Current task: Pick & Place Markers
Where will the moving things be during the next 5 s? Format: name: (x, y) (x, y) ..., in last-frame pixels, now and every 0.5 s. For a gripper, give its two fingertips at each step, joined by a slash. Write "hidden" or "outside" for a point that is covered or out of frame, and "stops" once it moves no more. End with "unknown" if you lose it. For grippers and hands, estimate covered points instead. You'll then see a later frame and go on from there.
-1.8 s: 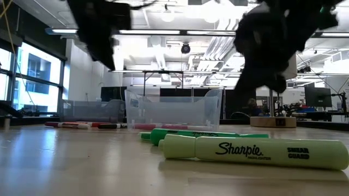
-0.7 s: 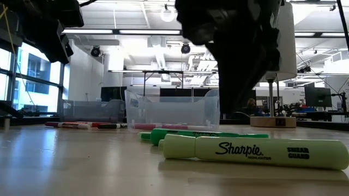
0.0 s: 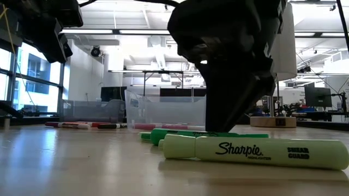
slim pink highlighter: hidden hidden hidden (213, 42) (184, 38) (173, 76) (173, 93) hidden hidden hidden hidden
robot's left gripper: (64, 60)/(64, 60) (64, 61)/(64, 61) (64, 60)/(64, 60) (67, 60)/(67, 60) (80, 57)/(80, 57) stops
robot's right gripper: (211, 137)/(216, 137) (220, 137)/(223, 135) (231, 163)/(230, 161) (220, 50)/(220, 51) (179, 30)/(180, 31) (174, 87)/(175, 87) (176, 93)/(178, 92) (177, 91)/(180, 91) (180, 67)/(181, 67) (185, 47)/(185, 47) (216, 12)/(216, 13)

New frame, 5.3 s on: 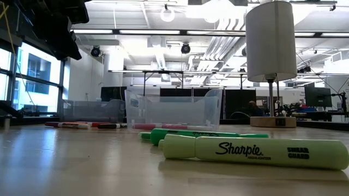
thick green Sharpie highlighter: (209, 138) (209, 138) (209, 138) (209, 138) (209, 138) (209, 138) (209, 138) (209, 138) (211, 138) (217, 138) (224, 132)
robot's right gripper: outside outside (198, 22)/(198, 22) (209, 42)/(209, 42) (202, 48)/(202, 48) (176, 63)/(176, 63) (176, 117)/(177, 117) (183, 122)/(187, 122) (192, 127)/(196, 127) (215, 137)/(216, 135) (240, 143)/(239, 140)

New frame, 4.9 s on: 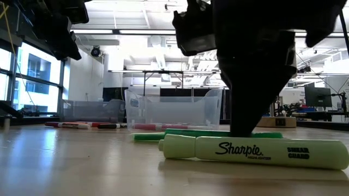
thick green Sharpie highlighter: (224, 137) (228, 113) (232, 90) (245, 63) (240, 25) (229, 6) (226, 3) (224, 2) (218, 5) (165, 35) (124, 77)
robot's left gripper: (80, 58)/(80, 57) (80, 57)/(80, 57) (80, 57)/(80, 57) (99, 31)/(99, 31) (153, 13)/outside outside outside outside outside (182, 32)/(184, 29) (111, 80)/(111, 80)
robot's right gripper: (238, 142)/(236, 140) (257, 171)/(256, 167) (260, 140)/(259, 140) (256, 50)/(255, 52) (231, 15)/(230, 20) outside outside outside outside (216, 11)/(217, 20) (217, 20)/(221, 29)

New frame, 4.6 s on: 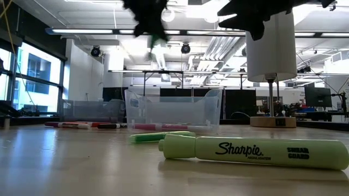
thick green Sharpie highlighter: (153, 42) (117, 86) (94, 116) stops
purple-capped white marker: (68, 125) (68, 125) (68, 125) (68, 125) (68, 125) (68, 125) (68, 125) (67, 125) (62, 126) (55, 126) (50, 126)
robot's left gripper: (167, 42)/(168, 40) (103, 89)/(103, 90) (99, 92)/(99, 93) (114, 62)/(115, 61) (96, 68)/(96, 67) (80, 96)/(75, 95) (79, 112)/(72, 113) (77, 119)/(70, 121) (71, 123)/(63, 125) (64, 130)/(57, 131) (60, 132)/(58, 132)
robot's right gripper: (216, 14)/(218, 23) (218, 22)/(222, 30) (219, 24)/(224, 32) (217, 21)/(221, 30) (219, 24)/(221, 34) (222, 30)/(224, 40) (221, 33)/(225, 42) stops

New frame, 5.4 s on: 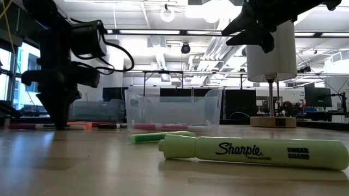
purple-capped white marker: (47, 127) (92, 84) hidden hidden hidden hidden hidden hidden hidden hidden hidden
robot's left gripper: (59, 130)/(58, 130) (91, 86)/(91, 85) (158, 70)/(158, 70) (173, 89)/(172, 88) (156, 58)/(156, 55) (80, 49)/(78, 45) (11, 52)/(3, 48) outside outside outside outside
robot's right gripper: (221, 34)/(225, 43) (222, 34)/(225, 43) (221, 34)/(225, 43) (222, 32)/(225, 42) (228, 41)/(230, 50) (227, 43)/(230, 53) (241, 53)/(241, 54) (304, 75)/(304, 75) outside outside outside

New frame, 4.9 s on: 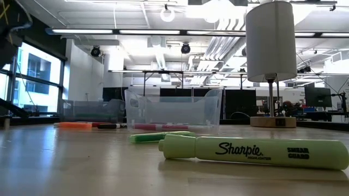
slim yellow highlighter: hidden (116, 45) (168, 76) hidden hidden hidden hidden hidden hidden hidden hidden
thick yellow Sharpie highlighter: (254, 151) (254, 151) (254, 151) (254, 151) (254, 151) (254, 151) (254, 151) (254, 151) (254, 151) (249, 148) (205, 59)
robot's left gripper: outside (114, 51)/(113, 50) (172, 77)/(172, 77) (172, 99)/(173, 98) (178, 66)/(178, 66) (172, 56)/(172, 56) (86, 70)/(86, 70) (66, 68)/(66, 68) (60, 66)/(60, 66) (61, 66)/(61, 66) (94, 59)/(90, 51)
robot's right gripper: outside outside (262, 92)/(262, 92) (247, 91)/(247, 91) (254, 94)/(254, 94) (250, 89)/(250, 89) (228, 43)/(228, 43) (221, 34)/(221, 35) (256, 115)/(249, 117) (325, 193)/(306, 180) (219, 89)/(222, 90)

